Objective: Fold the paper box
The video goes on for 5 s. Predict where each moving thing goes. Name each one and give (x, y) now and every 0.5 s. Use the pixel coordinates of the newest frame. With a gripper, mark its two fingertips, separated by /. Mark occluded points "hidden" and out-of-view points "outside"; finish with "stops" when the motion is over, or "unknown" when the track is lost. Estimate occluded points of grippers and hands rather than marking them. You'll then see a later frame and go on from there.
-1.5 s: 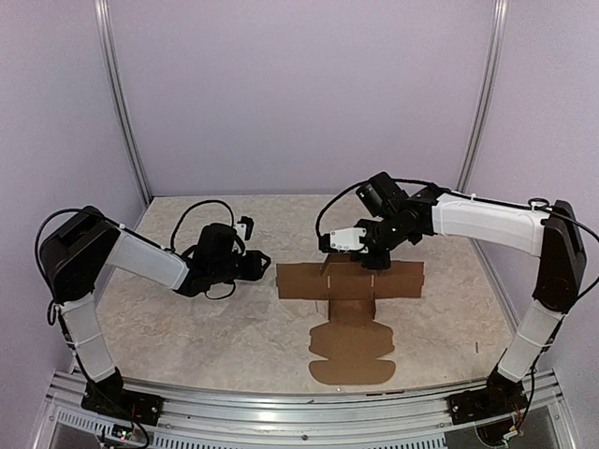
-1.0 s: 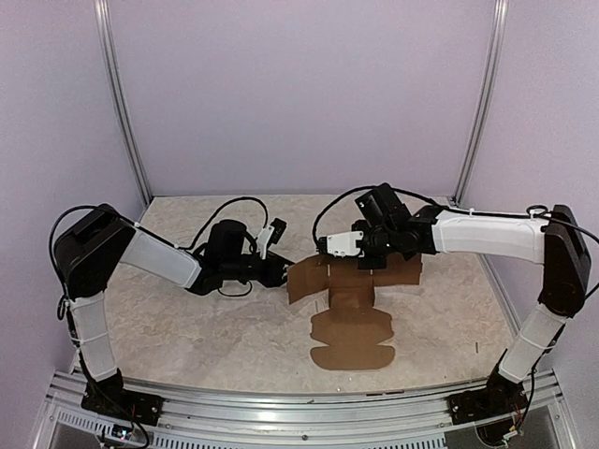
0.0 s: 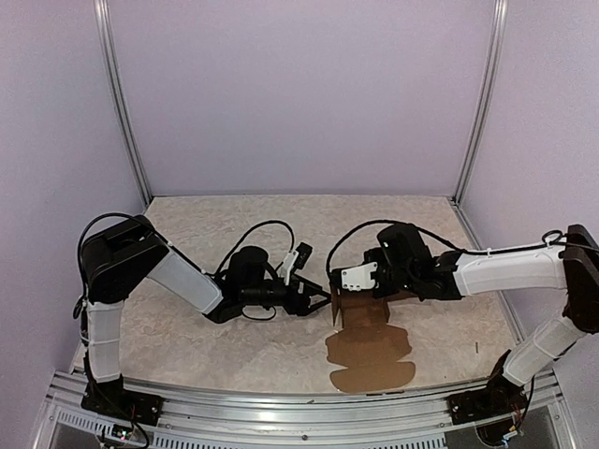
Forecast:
brown cardboard box: (367, 326) (364, 323) (361, 320) (359, 319) (358, 321) (363, 331) (360, 315) (359, 303) (358, 304) stops
robot's left gripper: (321, 290)/(332, 298) (317, 283)/(327, 289) (320, 287)/(332, 295) (329, 281)/(345, 293) (329, 282)/(348, 294) (328, 288)/(346, 302) (327, 283)/(347, 297) (320, 280)/(340, 293) (322, 276)/(341, 291) (328, 275)/(344, 287) (324, 276)/(338, 286)
robot's right gripper: (361, 268)/(361, 267) (359, 268)/(359, 267) (361, 259)/(361, 259) (364, 261)/(364, 260) (366, 266)/(366, 265) (367, 275)/(367, 275) (367, 263)/(367, 263) (366, 257)/(366, 256) (363, 261)/(363, 260) (363, 260)/(363, 259) (361, 266)/(361, 263)

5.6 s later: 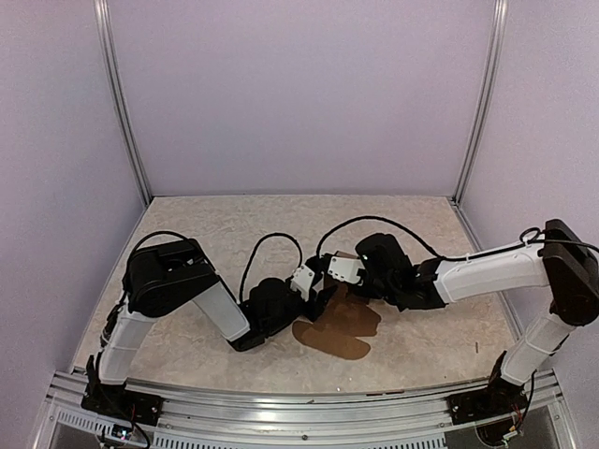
robot's left gripper: (322, 276)/(336, 287) (321, 274)/(336, 289) (324, 276)/(339, 292) (331, 267)/(343, 280) (331, 266)/(342, 277) (331, 266)/(340, 274) (328, 264)/(337, 272) (328, 264)/(337, 272) (329, 265)/(338, 272) (331, 267)/(341, 276) (338, 267)/(346, 274)
robot's right gripper: (357, 266)/(358, 262) (357, 261)/(357, 260) (360, 260)/(360, 259) (361, 262)/(362, 261) (359, 266)/(360, 263) (355, 280)/(359, 265) (351, 286)/(352, 266) (357, 245)/(365, 232) (356, 260)/(361, 255) (356, 265)/(361, 262) (357, 270)/(362, 267)

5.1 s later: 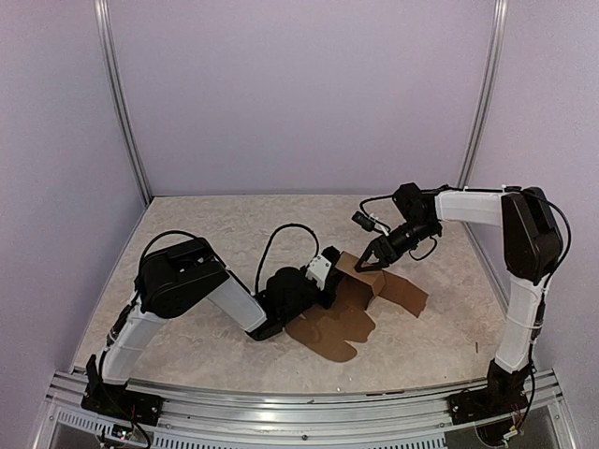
brown cardboard box: (350, 303) (346, 301) (343, 299) (340, 300) (334, 301) (326, 307) (327, 319) (327, 319) (331, 315) stops
robot's left gripper: (337, 267)/(344, 272) (333, 265)/(342, 271) (335, 264)/(340, 267) (333, 267)/(338, 269) (327, 265)/(334, 266) (321, 277)/(339, 287) (299, 278)/(323, 294) (258, 287)/(286, 300) (259, 291)/(286, 305) (247, 256)/(279, 272) (293, 267)/(310, 288)
robot's right gripper: (357, 270)/(362, 267) (356, 269)/(361, 267) (355, 268)/(360, 267) (353, 269)/(357, 269) (349, 270)/(353, 269) (349, 279)/(354, 279) (356, 271)/(362, 266) (350, 281)/(356, 275) (378, 268)/(386, 265) (404, 269)/(411, 266) (413, 297)/(419, 285)

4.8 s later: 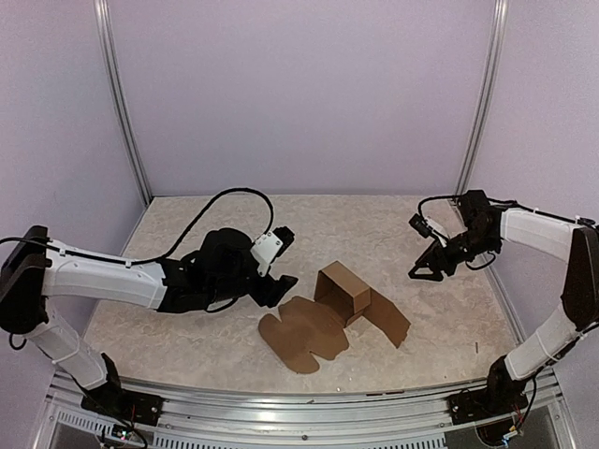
brown cardboard box: (333, 313) (333, 313) (333, 313) (333, 313) (333, 313) (333, 313) (333, 313) (332, 308) (333, 305) (342, 307) (356, 309)
robot's left gripper: (274, 259)/(296, 281) (317, 276)/(328, 293) (325, 275)/(335, 287) (307, 274)/(320, 291) (315, 253)/(329, 261) (319, 294)/(323, 311) (339, 285)/(339, 297) (336, 270)/(335, 279) (331, 262)/(331, 265) (335, 266)/(335, 267) (322, 285)/(323, 285)
robot's right gripper: (410, 275)/(417, 265) (418, 301)/(425, 286) (418, 305)/(424, 289) (413, 304)/(420, 288) (413, 302)/(420, 286) (413, 301)/(420, 284) (413, 299)/(420, 283) (413, 299)/(420, 283) (413, 299)/(420, 283) (411, 296)/(417, 279) (402, 255)/(407, 241)

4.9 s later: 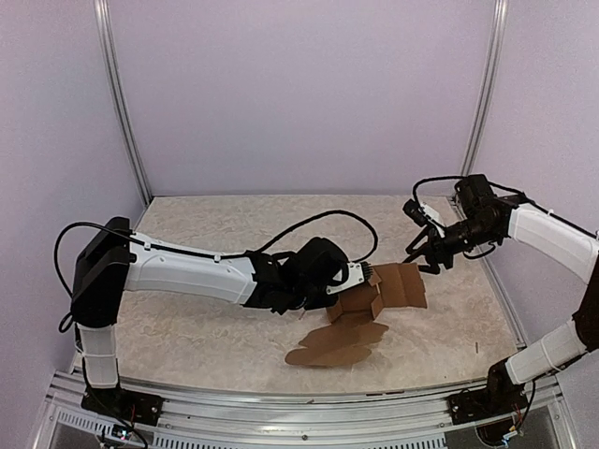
brown cardboard box: (357, 310) (356, 307) (355, 309) (354, 303) (355, 296) (354, 296) (353, 296) (358, 295) (364, 296) (371, 303) (374, 309)
robot's left gripper: (329, 276)/(329, 277) (314, 297)/(314, 297) (311, 297)/(312, 298) (309, 292)/(310, 293) (318, 279)/(318, 280) (314, 283)/(315, 284) (316, 282)/(317, 282) (317, 281)/(319, 282) (323, 284)/(325, 285) (327, 290)/(334, 293) (312, 278)/(331, 287)
robot's right gripper: (403, 266)/(408, 251) (403, 260)/(411, 252) (402, 247)/(407, 240) (404, 255)/(412, 250) (379, 264)/(383, 258) (375, 259)/(379, 252) (355, 277)/(361, 264) (355, 279)/(364, 263) (355, 278)/(364, 263) (359, 275)/(366, 265) (359, 286)/(364, 277)

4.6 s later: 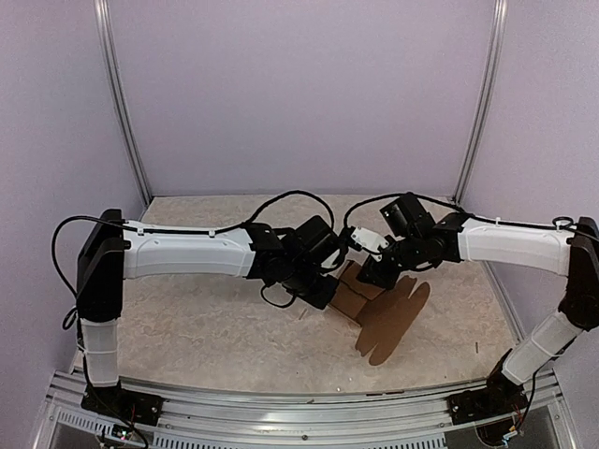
brown cardboard box: (373, 305) (375, 310) (378, 315) (376, 317) (372, 317) (371, 315) (371, 316) (372, 315) (368, 309) (366, 308) (362, 308)
robot's left gripper: (323, 293)/(331, 298) (300, 266)/(325, 277) (297, 276)/(319, 279) (321, 279)/(339, 278) (336, 285)/(350, 285) (318, 281)/(335, 281) (323, 279)/(335, 278) (334, 280)/(347, 281) (302, 299)/(316, 297) (325, 293)/(337, 291) (326, 295)/(338, 293)
robot's right gripper: (359, 279)/(364, 269) (359, 287)/(363, 278) (361, 294)/(364, 286) (356, 300)/(359, 290) (354, 298)/(356, 289) (354, 297)/(356, 287) (354, 297)/(357, 287) (355, 297)/(357, 288) (357, 290)/(360, 281) (354, 288)/(358, 278) (350, 295)/(353, 285)

